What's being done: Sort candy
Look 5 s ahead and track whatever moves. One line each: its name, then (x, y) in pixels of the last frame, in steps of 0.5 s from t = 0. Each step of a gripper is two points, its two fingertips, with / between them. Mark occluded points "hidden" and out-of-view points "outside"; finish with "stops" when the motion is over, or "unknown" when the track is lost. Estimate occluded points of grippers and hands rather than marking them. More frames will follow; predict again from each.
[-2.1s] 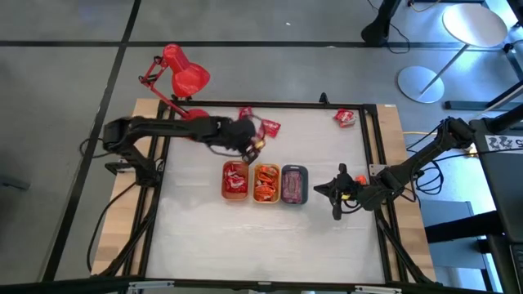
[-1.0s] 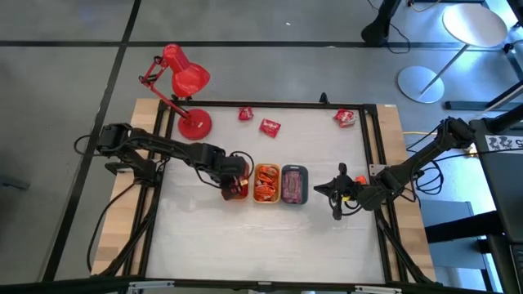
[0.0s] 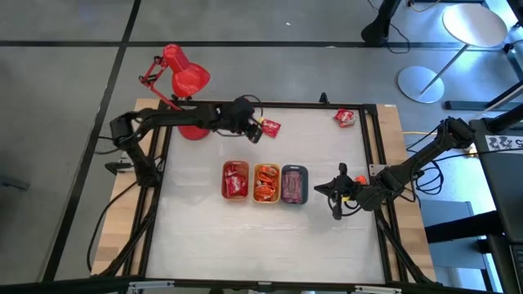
red candy packet: hidden hidden (245, 113) (247, 114) (252, 117) (252, 138) (238, 177) stops
robot's left gripper: (251, 127)/(258, 132) (245, 117)/(252, 119) (237, 112)/(245, 114) (241, 117)/(247, 119) (249, 119)/(249, 119) (251, 143)/(251, 143) (233, 179)/(233, 179) (233, 178)/(234, 179) (230, 177)/(233, 183) (232, 169)/(235, 177) (268, 144)/(269, 152)

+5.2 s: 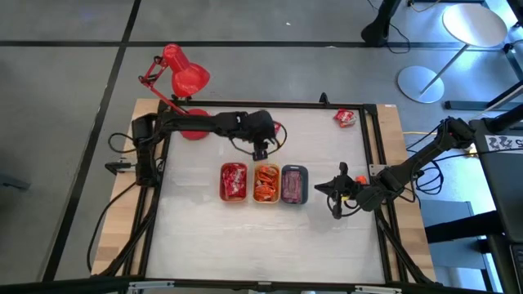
robot's left gripper: (268, 137)/(268, 144) (261, 125)/(262, 131) (261, 128)/(261, 135) (264, 128)/(265, 134) (266, 128)/(266, 128) (263, 143)/(263, 143) (265, 140)/(265, 143) (266, 130)/(267, 140) (264, 134)/(265, 142) (260, 140)/(260, 140) (264, 142)/(264, 142)

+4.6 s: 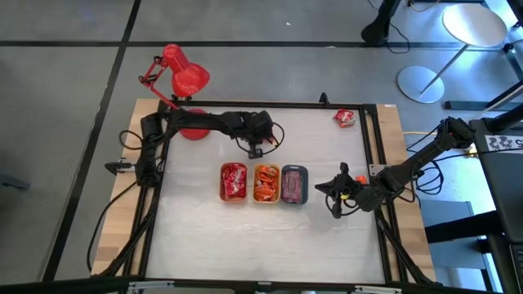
red candy packet: (266, 135) hidden (240, 171) (236, 179) (236, 176) stops
robot's left gripper: (261, 139)/(261, 139) (263, 144)/(263, 144) (250, 159)/(250, 159) (233, 183)/(233, 183) (227, 192)/(227, 192) (224, 183)/(226, 191) (240, 166)/(241, 176) (254, 181)/(252, 191) (249, 178)/(248, 187) (244, 180)/(243, 189) (244, 180)/(242, 190)
robot's right gripper: (315, 187)/(315, 186) (315, 187)/(316, 186) (316, 186)/(316, 186) (316, 185)/(316, 185) (316, 186)/(316, 186) (316, 188)/(316, 187) (314, 188)/(314, 188) (328, 170)/(328, 170) (343, 141)/(343, 140) (340, 126)/(348, 123) (338, 122)/(345, 117)

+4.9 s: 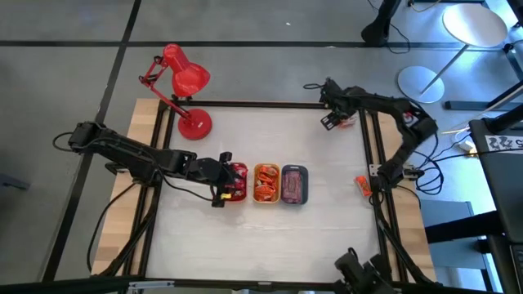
red candy packet: (344, 117) hidden hidden (292, 147) (257, 179) (239, 187) (230, 186) stops
robot's left gripper: (244, 180)/(242, 190) (244, 180)/(242, 190) (245, 179)/(244, 189) (235, 183)/(235, 192) (210, 197)/(211, 206) (208, 200)/(209, 209) stops
robot's right gripper: (338, 119)/(345, 114) (344, 120)/(346, 118) (337, 117)/(337, 117) (298, 151)/(298, 150) (257, 186)/(257, 186) (241, 186)/(242, 186) (236, 185)/(236, 185) (234, 191)/(236, 182) (262, 197)/(264, 185) (336, 192)/(344, 183) (352, 192)/(360, 185)

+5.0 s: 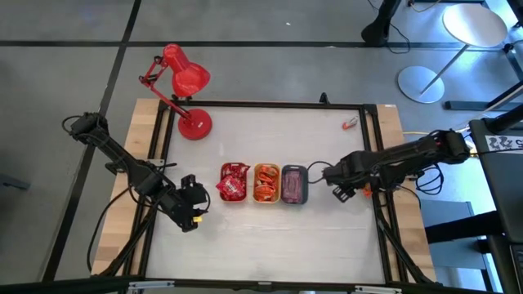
grey tray of pink candies: (294, 185) (296, 177) (298, 170) stops
robot's right gripper: (352, 192)/(360, 185) (351, 187)/(359, 178) (359, 189)/(364, 178) (357, 187)/(361, 175) (348, 173)/(356, 164) (344, 137)/(356, 134) (345, 119)/(356, 119) (346, 122)/(357, 120) (346, 123)/(352, 123) (345, 122)/(355, 122) (343, 125)/(350, 124)

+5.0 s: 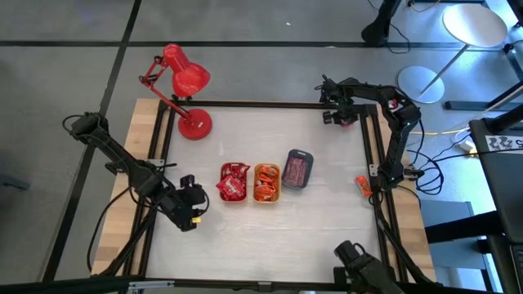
small orange and silver candy: (347, 122) hidden hidden hidden hidden (267, 176) stops
robot's right gripper: (343, 125)/(350, 124) (346, 124)/(346, 124) (318, 154)/(318, 154) (295, 172)/(295, 172) (283, 179)/(283, 178) (270, 187)/(272, 184) (288, 185)/(292, 176) (346, 194)/(355, 184) (364, 198)/(370, 184) (366, 196)/(368, 183) (362, 196)/(366, 179)

